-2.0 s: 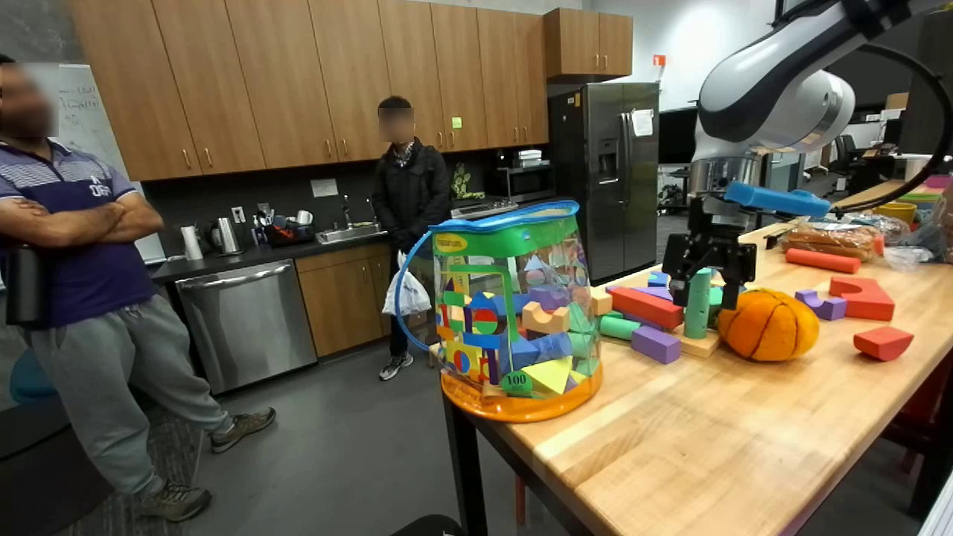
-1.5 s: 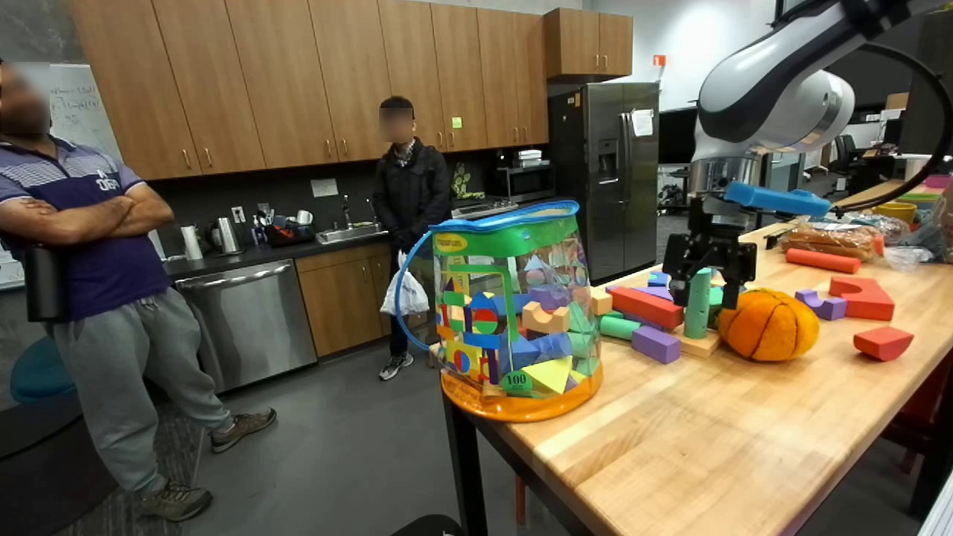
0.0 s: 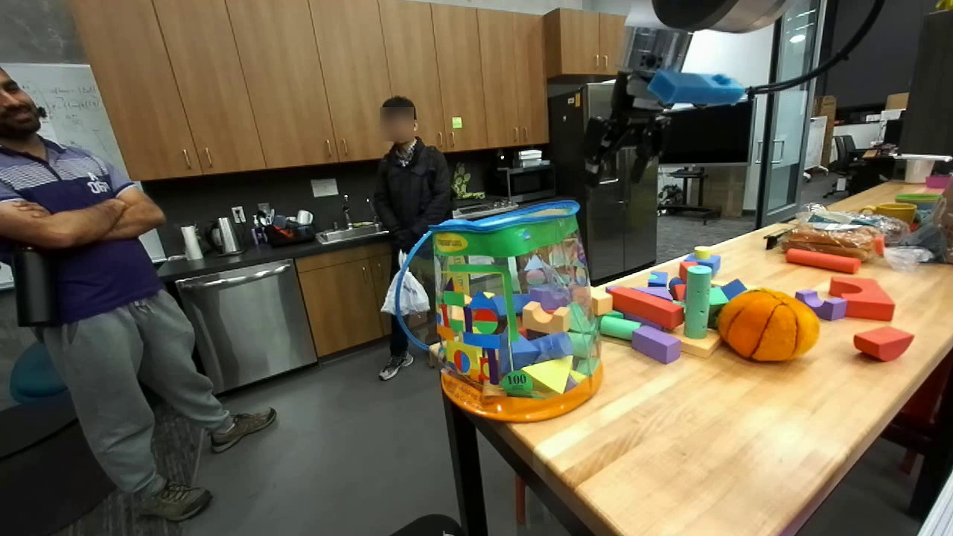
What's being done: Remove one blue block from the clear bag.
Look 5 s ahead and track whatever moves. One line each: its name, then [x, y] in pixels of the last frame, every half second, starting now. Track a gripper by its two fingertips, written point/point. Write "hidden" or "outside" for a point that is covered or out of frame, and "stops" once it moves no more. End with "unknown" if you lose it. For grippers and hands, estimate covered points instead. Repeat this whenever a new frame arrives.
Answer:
gripper: [633, 185]/[593, 189] [581, 161]/[542, 168] [559, 170]/[521, 180] [558, 177]/[520, 187] [534, 176]/[497, 189] [502, 195]/[466, 211] [518, 196]/[480, 212] [529, 241]/[490, 254] [535, 256]/[496, 269] [548, 247]/[510, 263] [576, 279]/[539, 297]

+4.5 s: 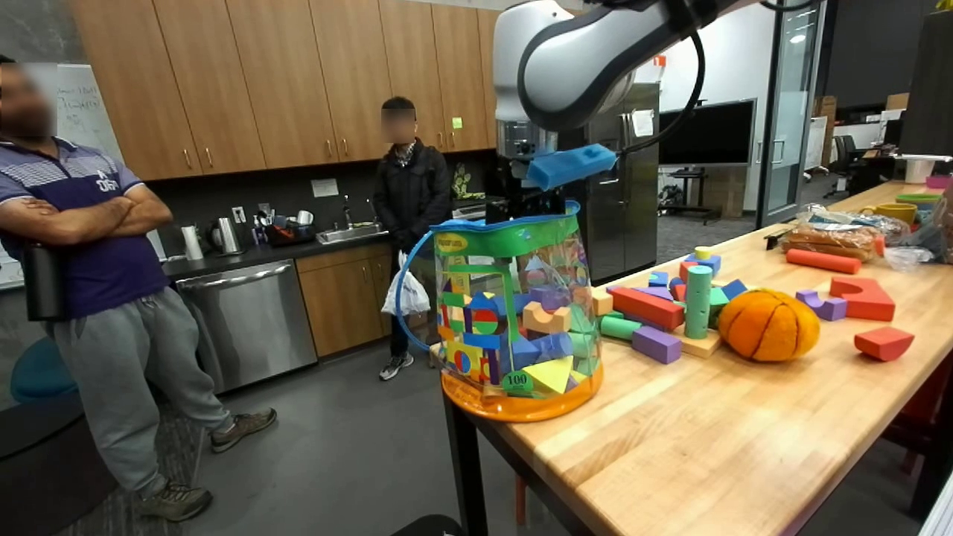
clear plastic toy bag: [517, 311] [528, 315] [538, 319] stops
blue triangular block: [494, 308] [506, 309] [516, 310] stops
gripper: [546, 246]/[508, 262] [574, 277]/[537, 295] [606, 306]/[569, 325] [620, 317]/[582, 334] [610, 306]/[572, 323] [587, 246]/[551, 265] [550, 238]/[515, 257] [534, 265]/[500, 287] [547, 293]/[512, 315] [544, 314]/[508, 334] [551, 303]/[513, 321]

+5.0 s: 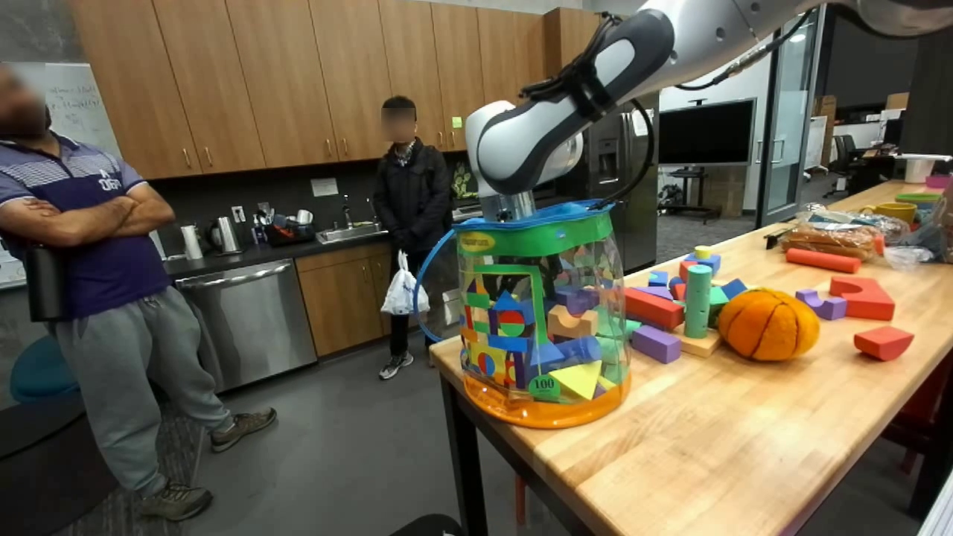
blue triangular block: [523, 311] [523, 312] [523, 314] [527, 306] [533, 278] [538, 236] [542, 207] [545, 189] [542, 213] [524, 298] [524, 298]
gripper: [551, 303]/[513, 321] [554, 304]/[521, 319] [552, 306]/[525, 318] [551, 299]/[526, 310] [549, 265]/[529, 273] [553, 228]/[535, 234] [549, 192]/[531, 197] [545, 163]/[526, 167] [554, 148]/[535, 150] [572, 144]/[552, 145] [578, 144]/[547, 146]

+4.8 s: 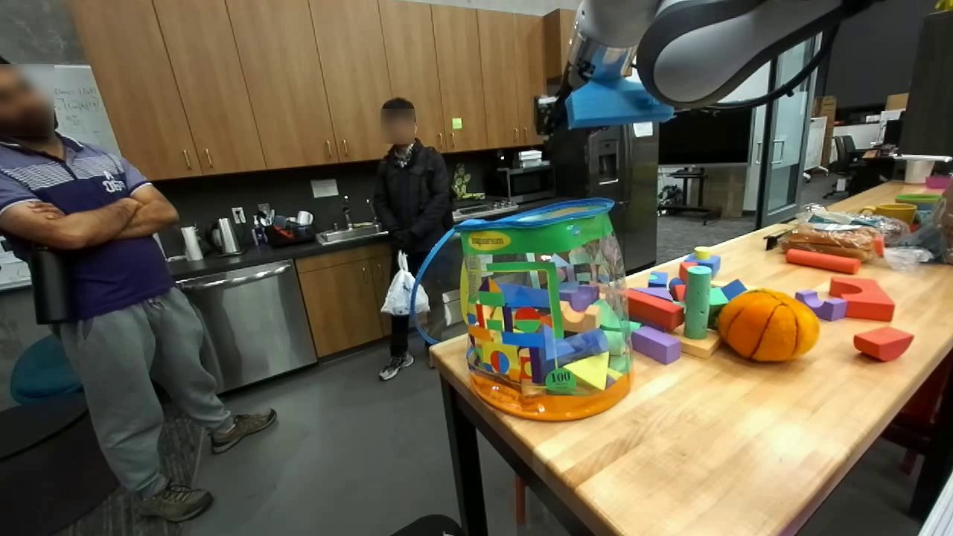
gripper: [578, 144]/[547, 146] [581, 142]/[544, 145] [574, 131]/[530, 143] [556, 138]/[517, 156] [539, 173]/[502, 192] [540, 207]/[505, 227] [537, 223]/[502, 244] [538, 225]/[503, 246] [540, 249]/[507, 271] [543, 240]/[509, 264] [533, 212]/[498, 236]

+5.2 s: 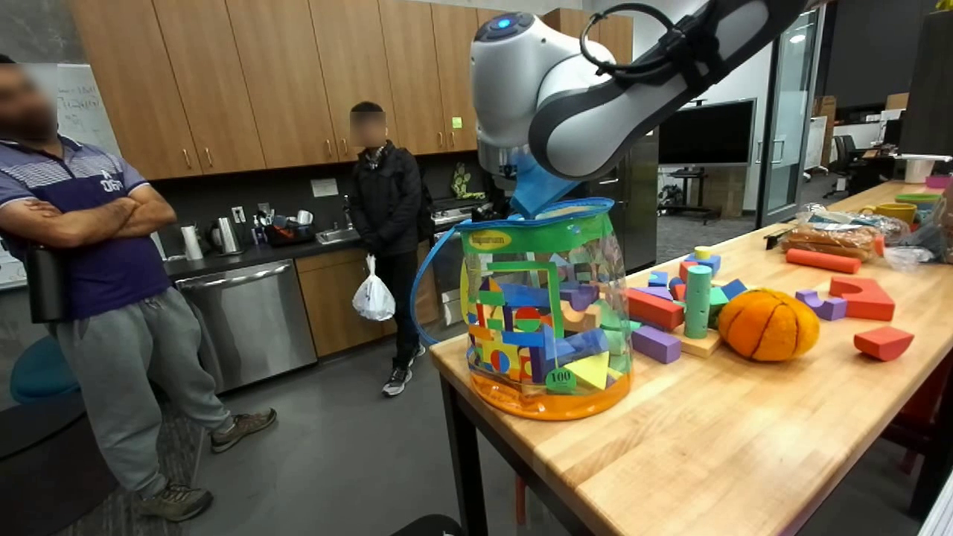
gripper: [528, 221]/[494, 247] [516, 237]/[482, 265] [520, 237]/[485, 264] [525, 240]/[491, 266] [531, 257]/[500, 283] [539, 265]/[513, 292] [530, 272]/[505, 299] [530, 284]/[505, 311] [533, 275]/[509, 302] [530, 280]/[511, 301] [526, 285]/[515, 298]

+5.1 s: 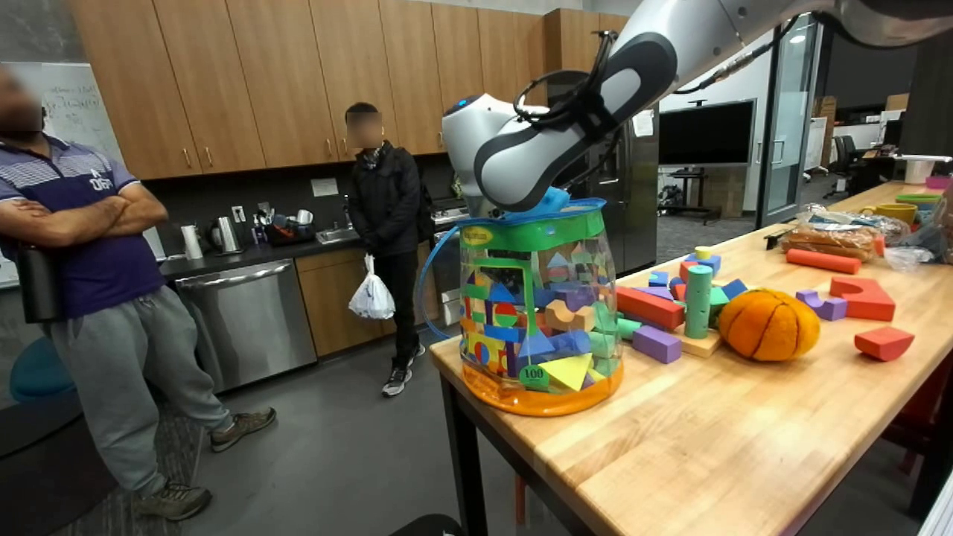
gripper: [523, 285]/[516, 293] [512, 246]/[512, 246] [519, 222]/[511, 229] [519, 223]/[510, 232] [527, 239]/[504, 261] [529, 248]/[503, 275] [524, 258]/[498, 284] [521, 263]/[495, 290] [526, 275]/[500, 301] stops

